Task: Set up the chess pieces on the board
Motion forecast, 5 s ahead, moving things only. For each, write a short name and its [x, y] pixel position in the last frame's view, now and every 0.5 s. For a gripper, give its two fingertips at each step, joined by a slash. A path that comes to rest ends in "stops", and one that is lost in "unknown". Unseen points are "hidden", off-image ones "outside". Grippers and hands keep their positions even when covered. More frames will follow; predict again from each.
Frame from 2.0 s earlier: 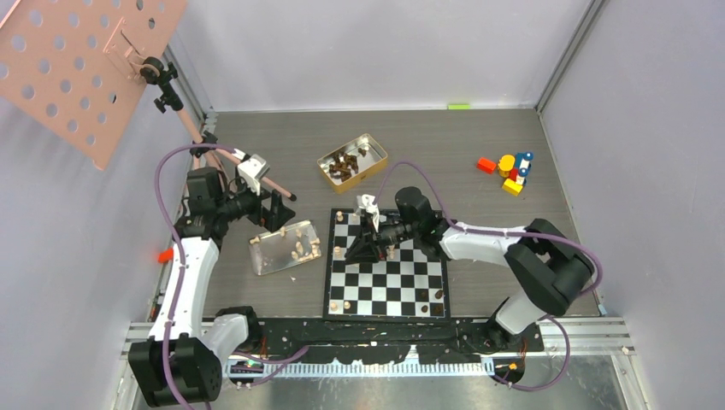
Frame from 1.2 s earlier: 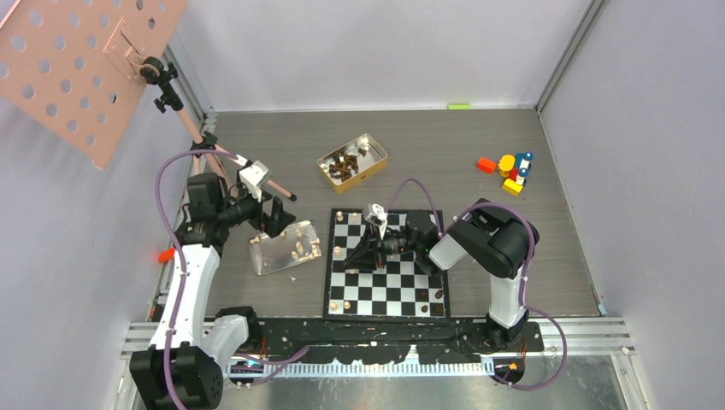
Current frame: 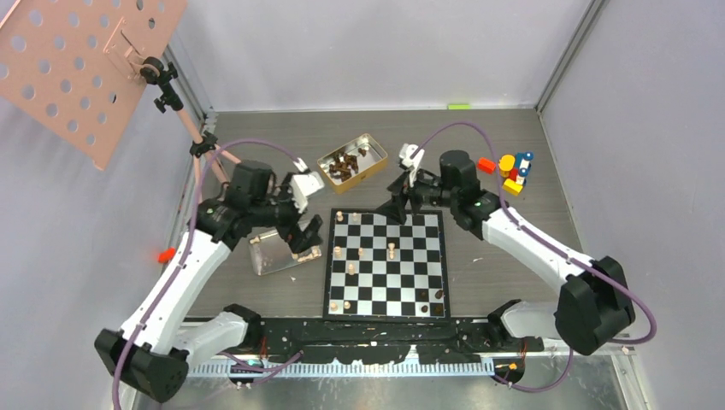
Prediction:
robot's left gripper: [307, 211]/[323, 240] [342, 244]/[347, 273] [352, 244]/[356, 270] [353, 249]/[356, 271] [351, 256]/[353, 270] [347, 261]/[347, 268] [342, 258]/[343, 263] stops
robot's right gripper: [377, 210]/[387, 189] [421, 196]/[441, 181] [426, 202]/[445, 189] [426, 204]/[444, 191] [426, 204]/[444, 191] [426, 204]/[444, 191] [426, 204]/[444, 191] [426, 204]/[444, 191] [426, 205]/[443, 192] [426, 207]/[443, 194] [427, 212]/[444, 199]

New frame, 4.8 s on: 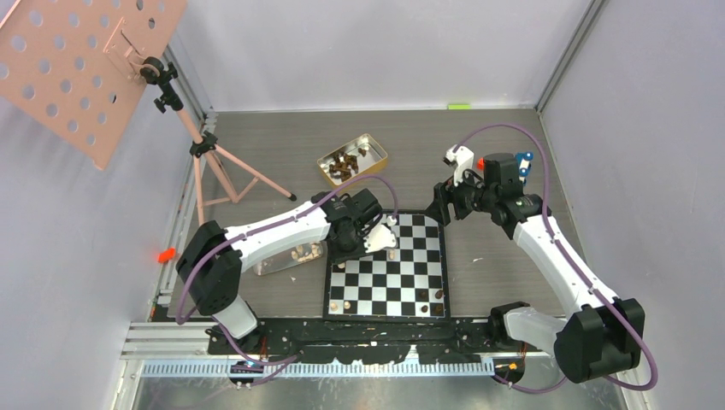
robot's left gripper: [340, 257]/[341, 262] [339, 258]/[340, 263] [340, 259]/[341, 264] [339, 257]/[341, 269] [339, 242]/[343, 258] [334, 221]/[341, 237] [337, 224]/[344, 240] [344, 239]/[347, 257] [349, 254]/[350, 268] [344, 255]/[345, 268] [341, 257]/[342, 263]

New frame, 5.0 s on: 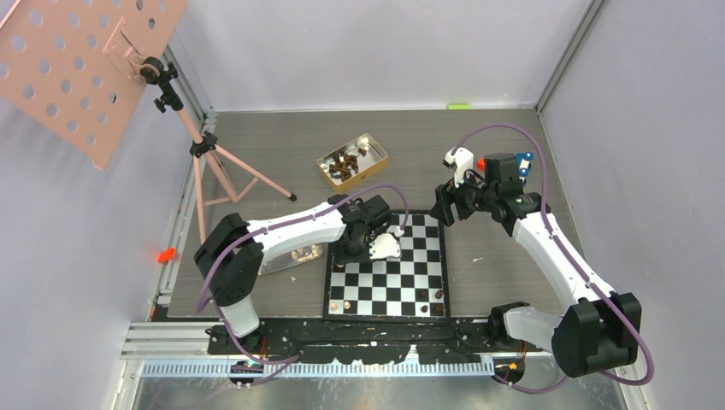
robot's left gripper: [341, 257]/[341, 263] [340, 260]/[340, 265] [340, 257]/[340, 268] [341, 244]/[342, 267] [319, 209]/[332, 233] [340, 217]/[351, 239] [360, 242]/[364, 259] [360, 249]/[362, 254] [353, 239]/[354, 242] [352, 230]/[354, 233] [353, 229]/[355, 232]
robot's right gripper: [431, 213]/[448, 199] [431, 213]/[448, 199] [431, 213]/[448, 199] [429, 215]/[444, 202] [398, 244]/[409, 230] [411, 228]/[424, 215] [436, 203]/[453, 193] stops

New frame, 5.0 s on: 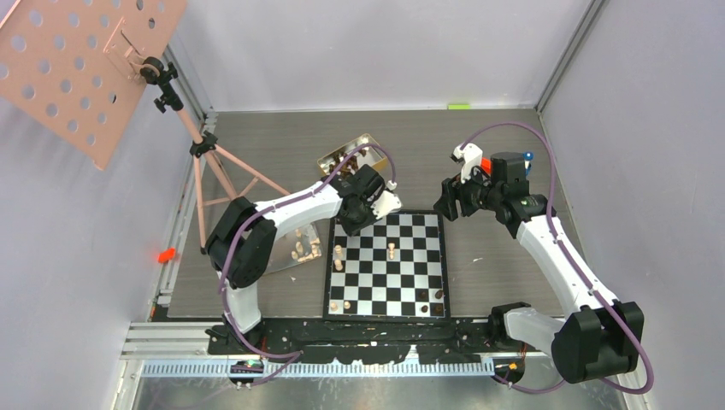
robot's left gripper: [353, 229]/[355, 232] [348, 219]/[356, 236] [348, 242]/[351, 267] [350, 282]/[348, 304] [351, 292]/[349, 308] [350, 303]/[349, 308] [351, 304]/[350, 308] [351, 305]/[350, 308] [355, 303]/[354, 307] [355, 303]/[354, 307] [354, 296]/[351, 313]

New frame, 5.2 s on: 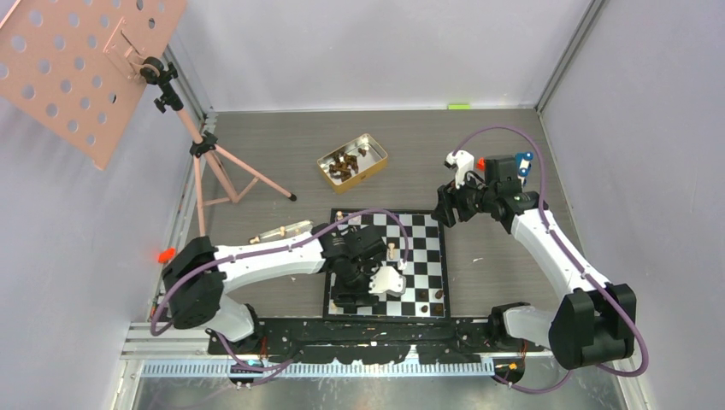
light wooden chess piece: hidden [299, 247] [299, 247] [299, 247] [299, 247] [301, 241] [305, 234] [309, 227] [319, 226] [331, 228] [341, 229]
robot's left gripper: [355, 289]/[352, 308] [334, 234]/[341, 256] [294, 213]/[310, 229] [293, 232]/[303, 240] [296, 241]/[302, 246] [300, 240]/[301, 242] [299, 225]/[301, 226] [303, 226]/[305, 227] [338, 219]/[339, 221] [340, 227]/[341, 229] [340, 226]/[341, 227]
robot's right gripper: [432, 216]/[446, 205] [402, 240]/[414, 227] [395, 253]/[407, 238] [399, 250]/[410, 235] [400, 249]/[412, 234] [401, 250]/[412, 235] [401, 250]/[412, 234] [401, 250]/[412, 234] [405, 246]/[416, 231] stops

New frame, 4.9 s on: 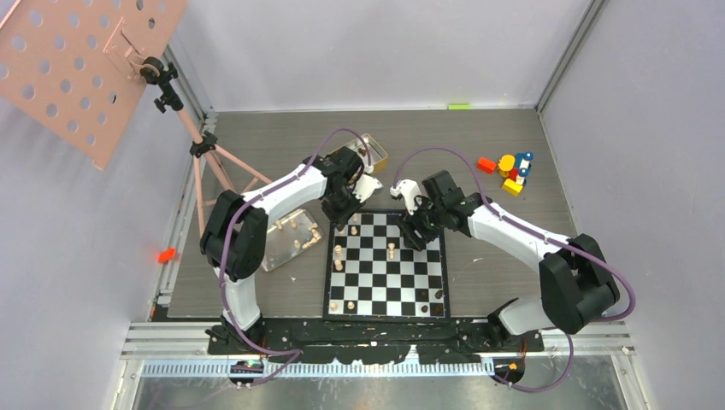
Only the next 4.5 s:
light wooden pawn: [297, 243] [297, 243] [297, 243] [297, 243] [297, 243] [297, 243] [304, 228] hidden hidden hidden
robot's left gripper: [340, 226]/[341, 228] [338, 221]/[344, 229] [308, 213]/[318, 223] [292, 233]/[302, 241] [296, 239]/[299, 242] [296, 240]/[297, 240] [299, 230]/[300, 230] [338, 216]/[339, 217] [353, 235]/[354, 236] [356, 238]/[356, 239]
robot's right gripper: [406, 245]/[417, 230] [406, 245]/[417, 230] [406, 245]/[417, 230] [406, 244]/[418, 229] [406, 244]/[418, 229] [406, 244]/[418, 229] [406, 244]/[418, 229] [420, 227]/[433, 213] [433, 211]/[449, 198] [433, 211]/[449, 198]

